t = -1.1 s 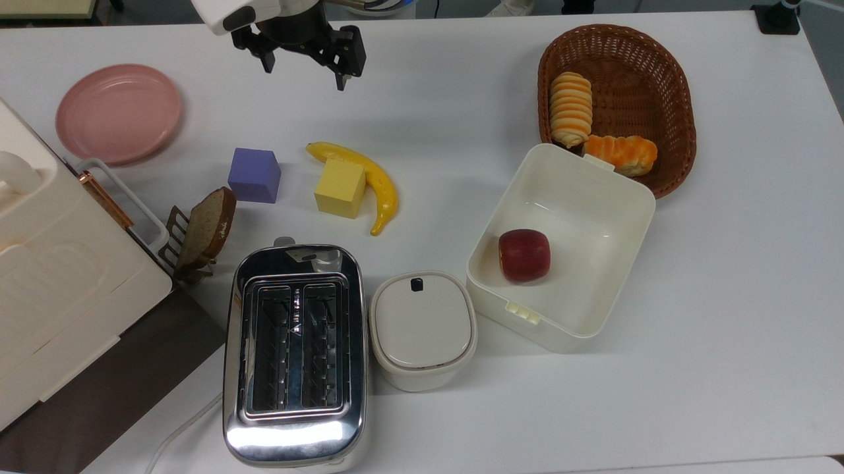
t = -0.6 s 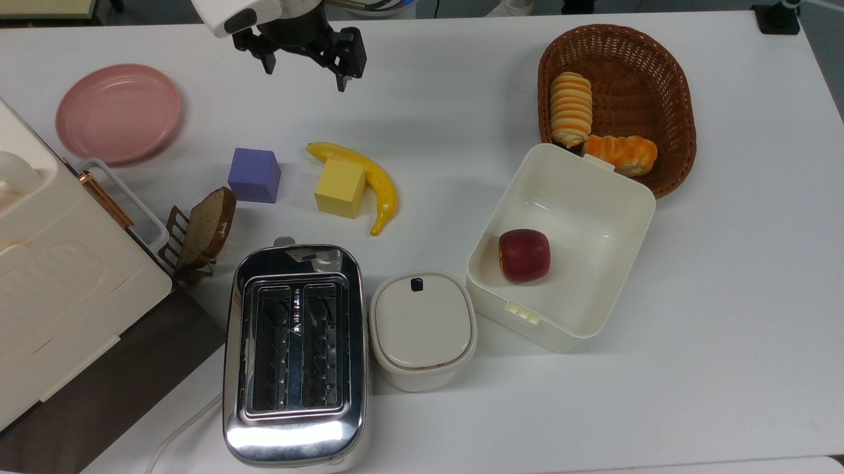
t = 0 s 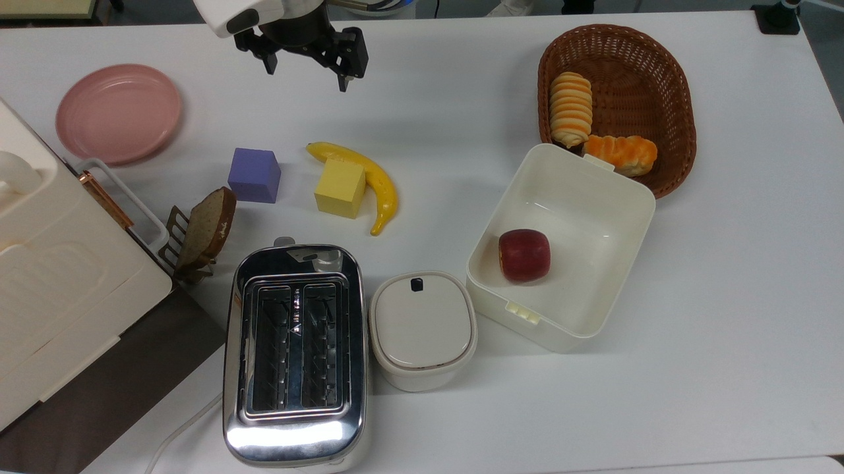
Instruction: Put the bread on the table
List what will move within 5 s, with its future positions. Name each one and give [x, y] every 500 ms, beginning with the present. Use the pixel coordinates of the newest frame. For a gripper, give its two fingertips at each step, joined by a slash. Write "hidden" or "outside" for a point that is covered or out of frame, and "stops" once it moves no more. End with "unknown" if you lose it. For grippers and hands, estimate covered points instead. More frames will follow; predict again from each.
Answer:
gripper: [275, 68]/[341, 84] [274, 68]/[341, 84] [268, 67]/[334, 84] [266, 66]/[332, 83] [266, 66]/[332, 83] [266, 68]/[333, 85] [288, 73]/[355, 85] [389, 75]/[456, 81] [486, 67]/[544, 69] [542, 74]/[591, 78] [549, 100]/[595, 112]

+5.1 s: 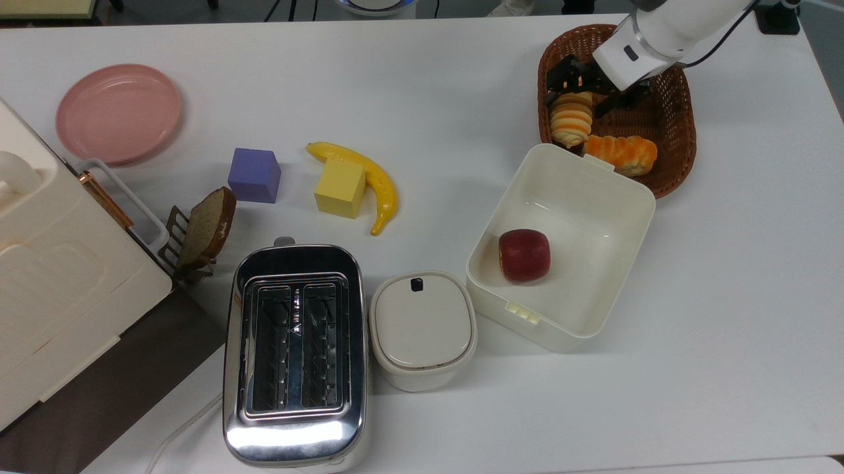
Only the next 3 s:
striped bread roll: [571, 109] [570, 102] [543, 87] [455, 101] [432, 185] [452, 192] [454, 192]
gripper: [549, 101]/[595, 113] [560, 111]/[574, 115] [557, 75]/[567, 77] [438, 72]/[461, 76] [408, 76]/[467, 86] [317, 70]/[381, 85] [253, 53]/[320, 67]

